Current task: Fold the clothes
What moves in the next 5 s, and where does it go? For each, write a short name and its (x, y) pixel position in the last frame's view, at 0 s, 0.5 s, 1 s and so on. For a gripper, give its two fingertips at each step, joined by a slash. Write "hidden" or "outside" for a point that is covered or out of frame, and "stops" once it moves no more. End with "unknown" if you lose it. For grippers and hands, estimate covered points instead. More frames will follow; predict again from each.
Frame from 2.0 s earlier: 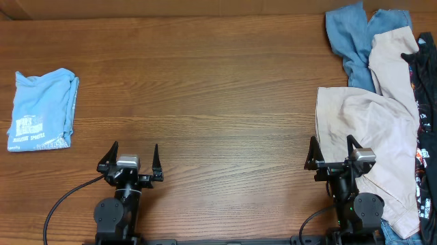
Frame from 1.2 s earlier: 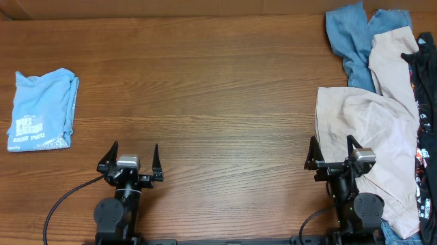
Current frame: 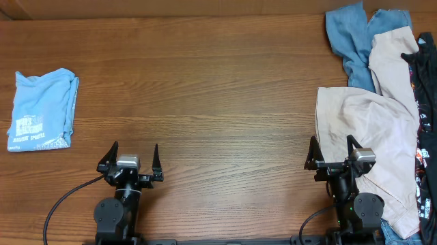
robot's left gripper: (118, 143)/(156, 145) (119, 142)/(156, 144) (124, 146)/(158, 147) (120, 143)/(157, 140) (117, 137)/(154, 134) stops
robot's right gripper: (313, 138)/(348, 137) (310, 139)/(344, 136) (315, 137)/(350, 138) (316, 113)/(352, 120) (417, 141)/outside (420, 177)/(433, 211) (436, 149)/outside (431, 151)/outside (425, 163)/outside (423, 168)/outside (429, 170)/outside

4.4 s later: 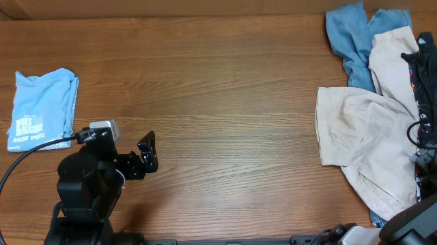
black printed jersey: (426, 129) (426, 129) (426, 129) (426, 129) (421, 117) (392, 100) (341, 96) (299, 101) (283, 105) (274, 108) (258, 108)
robot's left gripper: (114, 138)/(152, 134) (114, 138)/(152, 134) (114, 138)/(152, 134) (114, 138)/(152, 134) (113, 135)/(151, 132) (113, 135)/(151, 132) (113, 135)/(151, 132) (113, 135)/(151, 131) (124, 131)/(159, 127) (168, 128)/(194, 123) (185, 127)/(200, 123)
robot's right gripper: (425, 166)/outside (427, 169)/outside (436, 177)/outside outside (409, 104)/(410, 104) (269, 81)/(269, 81) (187, 68)/(187, 68) (148, 71)/(165, 66) (237, 53)/(272, 51) (319, 58)/(357, 67) (323, 62)/(361, 72)

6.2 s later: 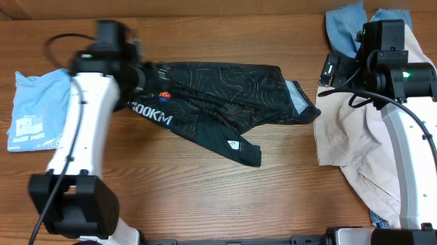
black printed jersey: (208, 102) (203, 101) (203, 101) (203, 101) (203, 100) (199, 96) (196, 98) stops
robot's left gripper: (136, 93)/(167, 81) (207, 129)/(232, 122) (201, 134)/(221, 127) (210, 131)/(210, 131) (198, 133)/(198, 133) (149, 121)/(149, 121) (138, 121)/(138, 121) stops
robot's right gripper: (325, 72)/(364, 81) (325, 75)/(364, 85) (325, 76)/(364, 85) (325, 76)/(364, 85) (325, 81)/(363, 90) (307, 102)/(339, 111) (278, 129)/(302, 138) (264, 144)/(288, 147) (265, 142)/(286, 142) (257, 135)/(278, 131) (262, 145)/(284, 142)

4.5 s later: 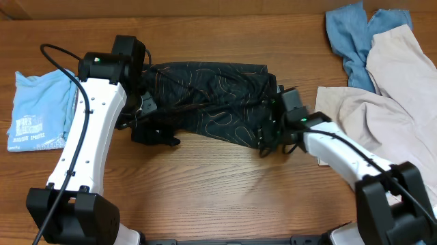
black printed jersey: (194, 99) (195, 101) (196, 102) (198, 105) (203, 111) (208, 117) (208, 117) (208, 112) (208, 101) (209, 93) (199, 86)
robot's left gripper: (138, 122)/(138, 122) (137, 122)/(138, 122) (137, 122)/(138, 122) (135, 123)/(140, 121) (132, 133)/(137, 131) (146, 151)/(155, 147) (157, 167)/(174, 161) (166, 162)/(166, 162) (91, 97)/(91, 97) (18, 68)/(18, 68) (9, 66)/(9, 66)
robot's right gripper: (257, 135)/(278, 131) (262, 145)/(284, 142) (269, 141)/(274, 140) (278, 141)/(278, 141) (323, 143)/(323, 143) (334, 133)/(335, 133) (334, 133)/(334, 133) (332, 133)/(332, 133) (353, 80)/(353, 80) (398, 51)/(398, 51) (407, 33)/(407, 33)

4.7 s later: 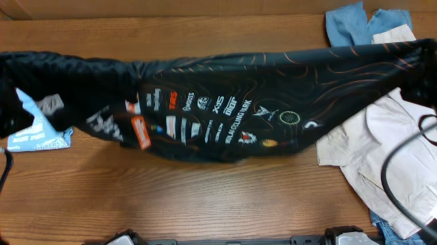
black printed jersey: (210, 99) (191, 77) (179, 58) (192, 58) (196, 65) (196, 77) (195, 90) (195, 93) (194, 90) stops
robot's left gripper: (4, 65)/(4, 65) (21, 46)/(21, 46) outside (80, 51)/(80, 51) (113, 119)/(113, 119) (118, 156)/(118, 156) (112, 173)/(113, 173) (91, 143)/(91, 143) (87, 115)/(88, 113) (94, 115)/(95, 114) (97, 132)/(102, 128)
robot's right gripper: (428, 45)/(428, 45) (361, 22)/(362, 22) outside (341, 37)/(341, 37) (316, 105)/(316, 105) (313, 136)/(313, 136) (318, 138)/(318, 138) (311, 108)/(311, 108) (303, 96)/(304, 96) (302, 86)/(302, 86) (296, 89)/(311, 91)

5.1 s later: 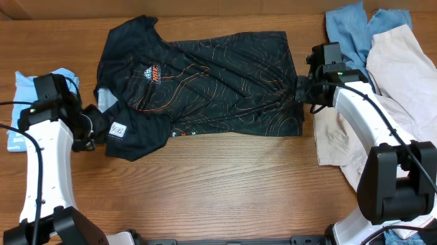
black printed jersey: (194, 88) (194, 88) (194, 88) (194, 88) (194, 86) (194, 85) (195, 85) (196, 87) (196, 89) (202, 94) (205, 93)
robot's left gripper: (99, 135)/(105, 130) (99, 157)/(115, 145) (102, 151)/(117, 142) (118, 151)/(118, 151) (110, 97)/(110, 97) (112, 119)/(126, 107) (112, 137)/(127, 126) (108, 142)/(124, 132) (108, 153)/(122, 145) (104, 165)/(115, 159) (100, 136)/(118, 124)
robot's right gripper: (296, 93)/(311, 95) (296, 98)/(312, 100) (296, 99)/(312, 101) (296, 100)/(312, 102) (298, 100)/(313, 102) (298, 101)/(314, 102) (296, 113)/(311, 115) (290, 121)/(306, 124) (300, 129)/(300, 129) (311, 145)/(311, 145) (311, 144)/(311, 144)

